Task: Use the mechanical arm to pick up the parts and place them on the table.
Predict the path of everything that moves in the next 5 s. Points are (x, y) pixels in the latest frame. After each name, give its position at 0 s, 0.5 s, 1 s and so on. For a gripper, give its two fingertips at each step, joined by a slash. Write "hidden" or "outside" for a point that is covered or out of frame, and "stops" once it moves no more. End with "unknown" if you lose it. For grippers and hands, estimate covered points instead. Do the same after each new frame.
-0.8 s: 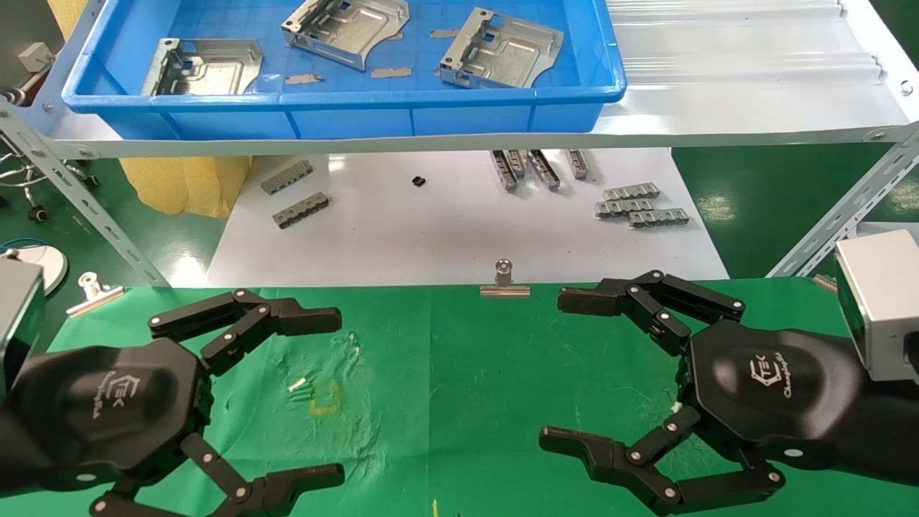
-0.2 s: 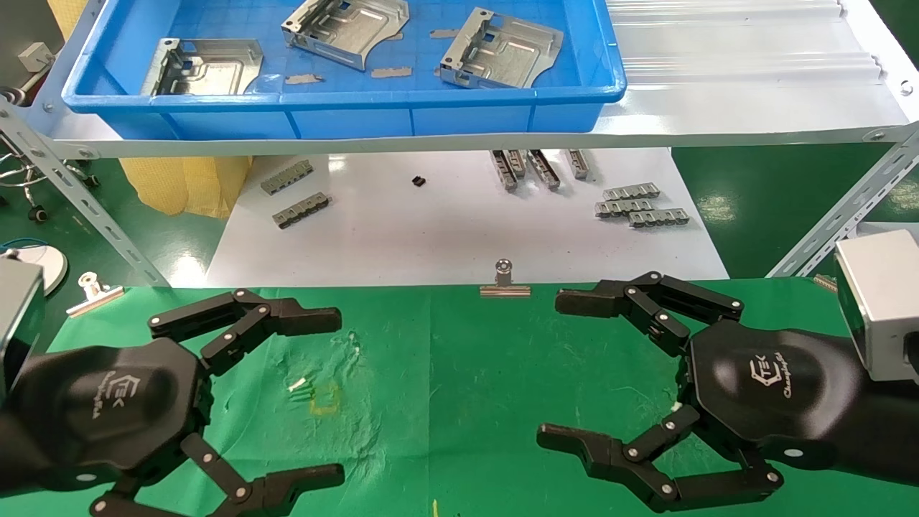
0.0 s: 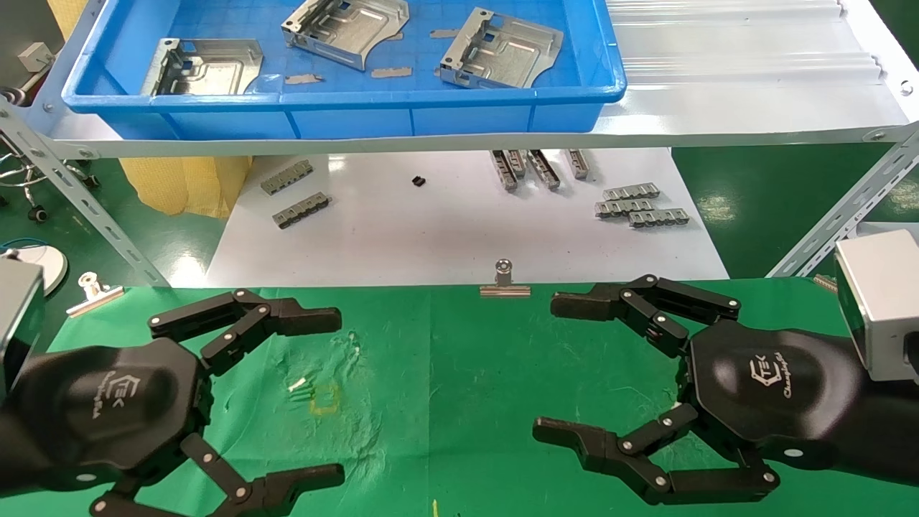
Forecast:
stamped metal bracket: (346, 24) (346, 24) (346, 24) (346, 24) (346, 24) (346, 24) (346, 24) (346, 24) (346, 21) (347, 6) (343, 94)
robot's left gripper: (338, 458)/(337, 332) (338, 458)/(337, 332) (338, 458)/(337, 332) (341, 438)/(338, 314) (379, 137)/(347, 61) outside (356, 10)/outside (342, 12)/outside (335, 13)/(312, 0) outside outside
robot's right gripper: (592, 415)/(596, 316) (580, 395)/(584, 328) (574, 371)/(576, 346) (573, 361)/(574, 355) (573, 361)/(574, 356) (573, 361)/(574, 356) (573, 361)/(574, 356) (573, 365)/(574, 351) (576, 385)/(580, 335) (588, 409)/(592, 319) (595, 420)/(599, 313)

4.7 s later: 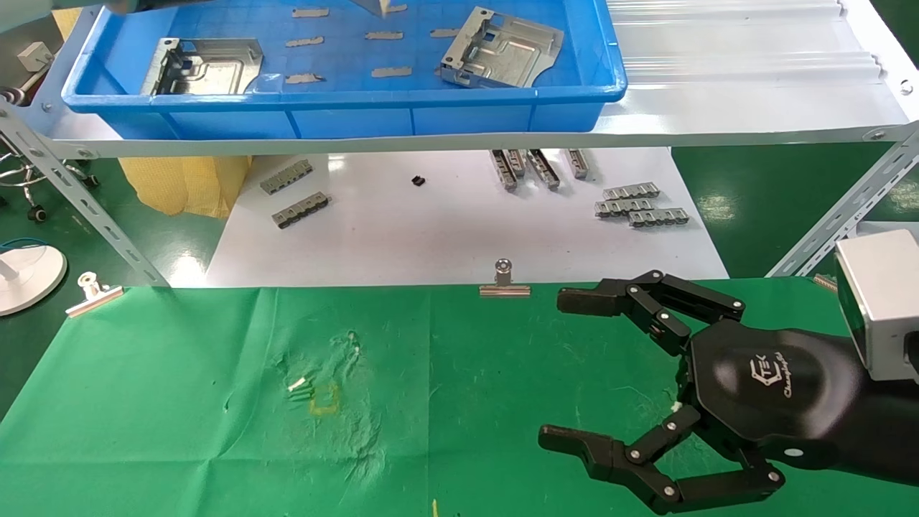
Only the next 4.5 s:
stamped metal bracket: (347, 0) (339, 157) (331, 315) (327, 406) (328, 397) stops
robot's left gripper: outside (381, 45)/(376, 34) (347, 282)/(347, 271) (330, 364)/(331, 354) (337, 360)/(338, 343) (347, 367)/(344, 328) (348, 369)/(340, 308) (350, 361)/(338, 291) (347, 367)/(334, 286) (341, 410)/(334, 306)

